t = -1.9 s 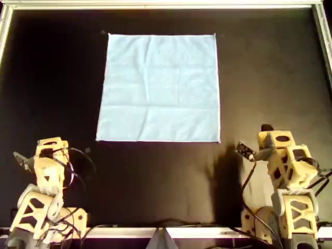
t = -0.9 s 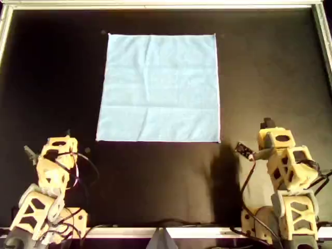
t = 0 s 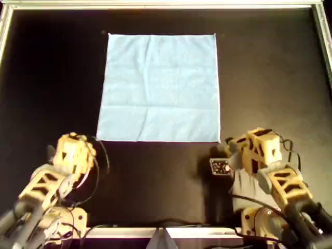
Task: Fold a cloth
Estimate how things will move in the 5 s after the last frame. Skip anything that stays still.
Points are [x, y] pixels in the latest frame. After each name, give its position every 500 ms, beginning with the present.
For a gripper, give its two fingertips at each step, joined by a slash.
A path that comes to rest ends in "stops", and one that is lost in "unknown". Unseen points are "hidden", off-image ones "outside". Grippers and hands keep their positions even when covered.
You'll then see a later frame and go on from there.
light blue cloth: [160, 89] [160, 89] [160, 89] [160, 89] [160, 89] [160, 89] [160, 90] [160, 93] [160, 98] [160, 98] [161, 90]
left gripper: [89, 140]/[86, 145] [98, 144]/[96, 152] [99, 140]/[96, 148] [102, 133]/[100, 142] [104, 129]/[102, 139] [104, 132]/[102, 138] [103, 135]/[102, 137] [100, 140]/[99, 141] [95, 142]/[94, 143] [95, 142]/[94, 143] [104, 118]/[103, 119]
right gripper: [226, 139]/[228, 148] [219, 143]/[222, 151] [217, 134]/[220, 143] [216, 133]/[219, 142] [213, 129]/[217, 139] [214, 132]/[217, 138] [216, 135]/[217, 137] [218, 140]/[219, 141] [222, 144]/[223, 145] [222, 142]/[223, 143] [223, 113]/[224, 115]

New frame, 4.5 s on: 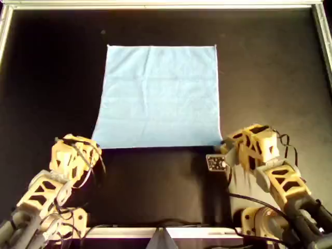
light blue cloth: [160, 98] [161, 90] [162, 83] [162, 77] [162, 74] stops
left gripper: [95, 142]/[94, 143] [104, 118]/[103, 119] [106, 91]/[105, 93] [107, 71]/[106, 73] [108, 62]/[107, 63] [110, 61]/[109, 63] [110, 59]/[109, 63] [107, 54]/[106, 62] [91, 61]/[89, 68] [64, 97]/[59, 101] [77, 121]/[73, 127]
right gripper: [222, 142]/[223, 143] [223, 113]/[224, 115] [221, 86]/[222, 87] [218, 63]/[219, 65] [217, 54]/[218, 55] [219, 53]/[220, 55] [218, 51]/[219, 54] [223, 45]/[220, 53] [241, 49]/[237, 57] [277, 88]/[271, 95] [263, 108]/[258, 114]

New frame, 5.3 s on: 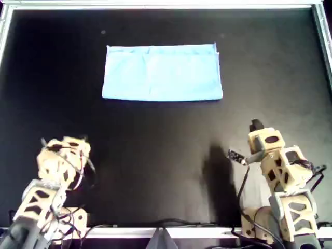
left gripper: [86, 136]/[82, 142] [94, 125]/[91, 134] [97, 114]/[94, 122] [100, 108]/[97, 117] [102, 102]/[100, 111] [104, 96]/[102, 105] [106, 91]/[104, 100] [107, 88]/[105, 97] [106, 91]/[105, 96] [106, 94]/[105, 95] [106, 100]/[105, 101]
right gripper: [254, 120]/[251, 126] [247, 119]/[243, 126] [246, 115]/[242, 122] [235, 108]/[234, 117] [224, 102]/[225, 111] [218, 95]/[220, 105] [215, 90]/[218, 99] [214, 90]/[217, 98] [215, 93]/[217, 97] stops

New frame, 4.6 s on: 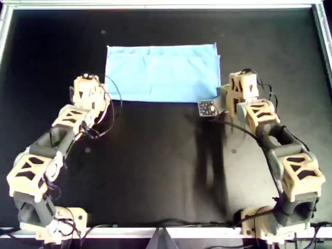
light blue cloth: [162, 74] [160, 78] [161, 92] [162, 101] [163, 108] [164, 110] stops
left gripper: [106, 94]/[105, 95] [106, 101]/[105, 103] [103, 115]/[102, 116] [104, 124]/[103, 126] [104, 132]/[103, 134] [105, 132]/[104, 134] [104, 129]/[102, 133] [104, 121]/[101, 129] [94, 123]/[91, 130] [78, 123]/[74, 129] [80, 127]/[76, 132]
right gripper: [216, 95]/[217, 96] [217, 94]/[218, 96] [222, 107]/[223, 109] [223, 117]/[224, 119] [224, 126]/[225, 127] [226, 128]/[227, 129] [227, 125]/[229, 129] [224, 127]/[228, 135] [233, 127]/[232, 137] [259, 129]/[257, 136] [259, 131]/[257, 138]

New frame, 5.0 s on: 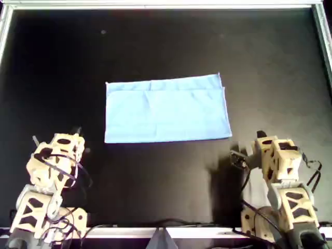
light blue cloth: [167, 110] [167, 110] [167, 110] [167, 110] [167, 110] [167, 110] [167, 110] [162, 110] [157, 110] [148, 109] [142, 109]
right gripper: [259, 131]/[257, 138] [241, 136]/[241, 145] [226, 140]/[229, 149] [224, 135]/[227, 143] [222, 129]/[225, 138] [220, 126]/[223, 133] [217, 127]/[219, 129] [196, 118]/[197, 120] [175, 108]/[176, 110] [146, 105]/[147, 107] [124, 115]/[125, 116]

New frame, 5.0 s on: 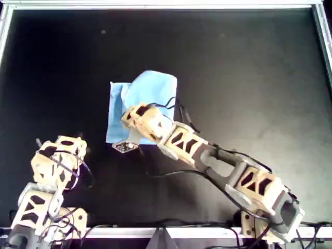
left gripper: [82, 132]/[78, 137] [82, 132]/[78, 137] [82, 132]/[78, 137] [82, 132]/[78, 137] [82, 132]/[78, 137] [82, 132]/[78, 137] [82, 132]/[78, 137] [82, 132]/[78, 137] [82, 132]/[78, 137] [82, 140]/[79, 144] [82, 147]/[79, 150]
right gripper: [124, 115]/[125, 116] [115, 119]/[116, 121] [109, 127]/[110, 128] [108, 128]/[109, 133] [111, 123]/[111, 131] [179, 78]/[178, 87] [240, 85]/[237, 91] [269, 111]/[266, 114] [269, 123]/[266, 124] [282, 125]/[279, 126] [281, 128]/[278, 129]

